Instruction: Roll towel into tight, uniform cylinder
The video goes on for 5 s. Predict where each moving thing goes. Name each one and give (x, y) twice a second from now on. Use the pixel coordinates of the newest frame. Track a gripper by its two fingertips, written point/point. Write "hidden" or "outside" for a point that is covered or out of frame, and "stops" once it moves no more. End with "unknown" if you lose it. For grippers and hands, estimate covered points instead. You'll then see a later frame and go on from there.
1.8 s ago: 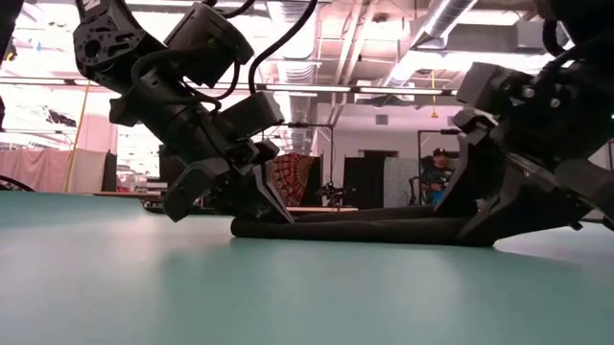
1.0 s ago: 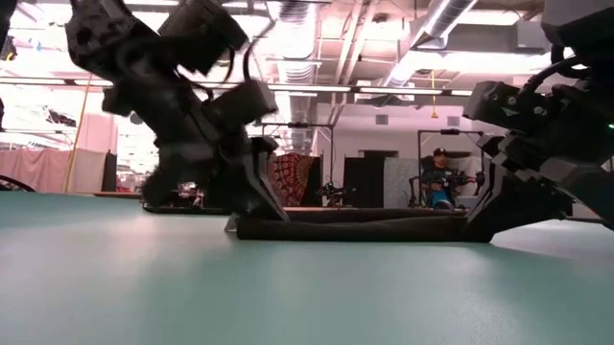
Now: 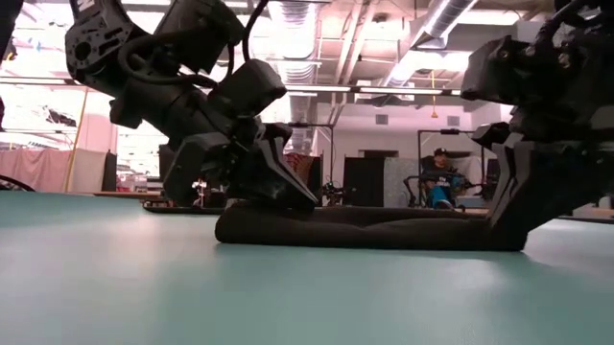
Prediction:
black cloth towel with white tag: (366, 228) (362, 226) (348, 212) (338, 210) (327, 211) (315, 212) (304, 213) (295, 205) (297, 209) stops
robot's left gripper: (312, 203)/(312, 203) (306, 209)/(306, 209) (290, 228)/(290, 228) (281, 236)/(281, 236) (271, 243)/(271, 243) (266, 244)/(266, 244) (241, 254)/(241, 254) (238, 96)/(238, 96) (287, 132)/(287, 132) (276, 107)/(276, 107) (284, 145)/(284, 145)
robot's right gripper: (496, 268)/(496, 267) (484, 240)/(484, 240) (462, 209)/(461, 209) (437, 195)/(437, 196) (432, 222)/(433, 222) (410, 232)/(410, 232) (417, 267)/(417, 267) (414, 271)/(414, 271) (411, 270)/(411, 270) stops

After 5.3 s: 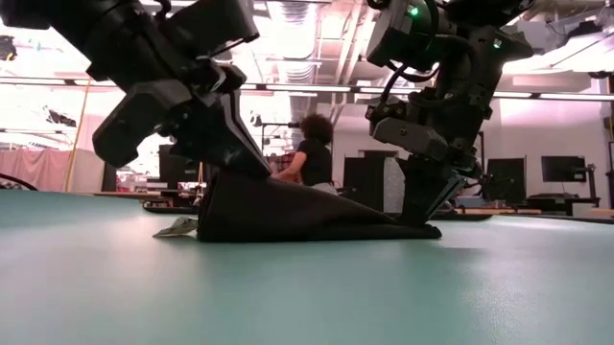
black cloth towel with white tag: (301, 213) (298, 210) (303, 213) (310, 218) (316, 220) (318, 215) (318, 215) (311, 218) (302, 223) (296, 225) (292, 225)
robot's left gripper: (270, 171)/(270, 171) (275, 158)/(275, 158) (274, 179)/(274, 179) (255, 194)/(255, 194) (234, 226)/(234, 226) (229, 232)/(229, 232) (221, 239)/(221, 239) (218, 241)/(218, 241) (210, 247)/(210, 247) (207, 179)/(207, 179) (266, 182)/(266, 182)
robot's right gripper: (407, 269)/(407, 269) (406, 268)/(406, 268) (405, 268)/(406, 268) (406, 269)/(406, 268) (403, 260)/(404, 260) (392, 202)/(395, 201) (385, 154)/(383, 153) (373, 205)/(373, 204) (372, 251)/(372, 250) (383, 270)/(383, 270) (383, 268)/(383, 268)

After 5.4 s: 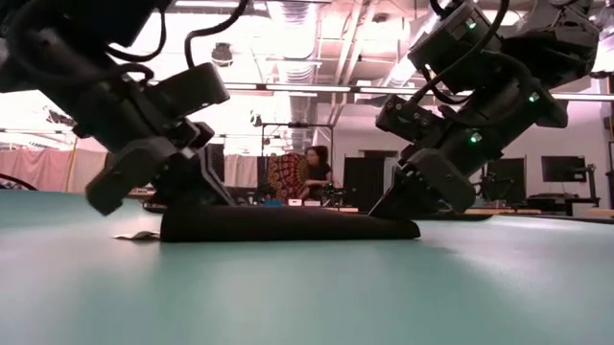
robot's left gripper: (238, 216)/(238, 216) (221, 227)/(221, 227) (217, 231)/(217, 231) (213, 233)/(213, 233) (211, 236)/(211, 236) (210, 242)/(210, 242) (209, 243)/(209, 243) (208, 244)/(208, 244) (207, 245)/(207, 245) (217, 224)/(217, 224) (197, 168)/(197, 168)
robot's right gripper: (369, 255)/(369, 254) (347, 176)/(347, 175) (324, 221)/(325, 221) (351, 253)/(351, 253) (365, 255)/(366, 255) (375, 251)/(375, 250) (366, 147)/(369, 147) (366, 181)/(359, 168) (369, 283)/(362, 248) (379, 284)/(379, 281) (375, 281)/(375, 279)

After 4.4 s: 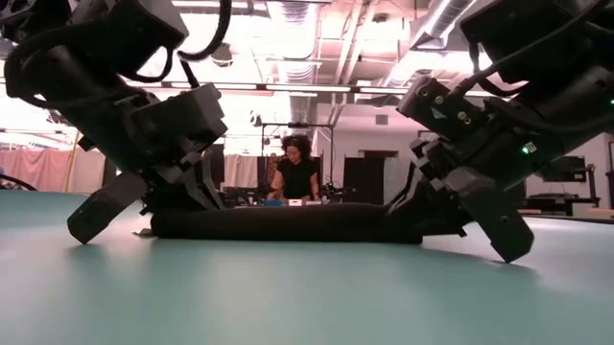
black cloth towel with white tag: (287, 222) (286, 222) (289, 219) (295, 212) (300, 208) (302, 209) (304, 210) (306, 212) (308, 212) (311, 213) (314, 213)
robot's left gripper: (211, 242)/(211, 242) (207, 149)/(207, 149) (194, 204)/(194, 204) (198, 221)/(198, 221) (181, 239)/(181, 239) (179, 222)/(179, 222) (239, 177)/(239, 177) (240, 239)/(240, 239) (222, 268)/(222, 268) (250, 168)/(250, 168) (309, 185)/(309, 185)
robot's right gripper: (378, 287)/(377, 278) (378, 282)/(378, 280) (372, 281)/(372, 279) (383, 252)/(383, 251) (365, 206)/(366, 208) (359, 210)/(361, 211) (362, 210)/(363, 212) (363, 212)/(364, 213) (356, 209)/(357, 210) (377, 220)/(378, 221) (379, 218)/(380, 219)

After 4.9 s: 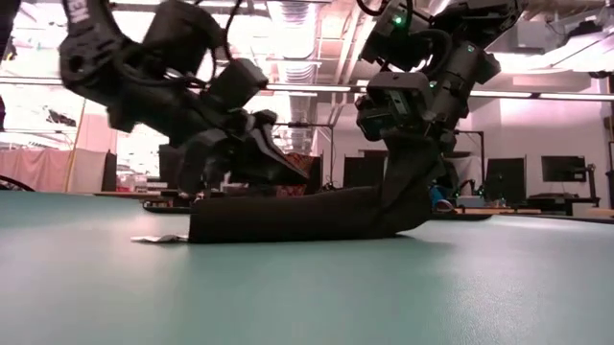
black cloth towel with white tag: (313, 213) (317, 215) (308, 208) (296, 204) (270, 207) (268, 207) (271, 213) (274, 219) stops
robot's left gripper: (303, 180)/(303, 180) (324, 236)/(324, 236) (302, 269)/(302, 269) (297, 264)/(297, 264) (271, 186)/(271, 186) (271, 90)/(271, 90) (260, 178)/(260, 178) (227, 188)/(227, 188) (200, 216)/(200, 216) (186, 227)/(186, 227) (181, 231)/(181, 231)
robot's right gripper: (379, 218)/(380, 220) (381, 218)/(382, 220) (379, 215)/(380, 217) (377, 232)/(378, 233) (363, 250)/(364, 251) (365, 253)/(366, 254) (366, 254)/(367, 255) (368, 256)/(369, 257) (368, 256)/(370, 257) (357, 218)/(362, 224) (345, 168)/(349, 174)

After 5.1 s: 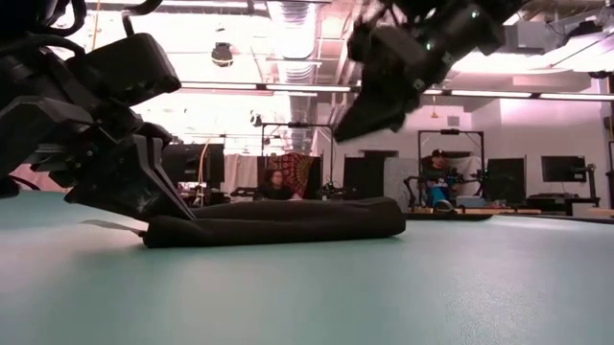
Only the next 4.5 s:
black cloth towel with white tag: (275, 222) (276, 222) (257, 227) (256, 225) (253, 225) (273, 223) (272, 223) (277, 224) (287, 226) (292, 226)
robot's left gripper: (180, 232)/(180, 232) (162, 248)/(162, 248) (158, 225)/(158, 225) (179, 202)/(179, 202) (140, 257)/(140, 257) (180, 211)/(180, 211) (228, 160)/(228, 160) (203, 207)/(203, 207) (198, 245)/(198, 245) (210, 230)/(210, 230)
robot's right gripper: (333, 146)/(335, 152) (308, 190)/(308, 190) (305, 254)/(305, 254) (308, 256)/(307, 256) (310, 261)/(310, 261) (307, 256)/(307, 256) (307, 256)/(307, 256) (305, 254)/(305, 254) (315, 205)/(315, 205) (323, 184)/(324, 185)

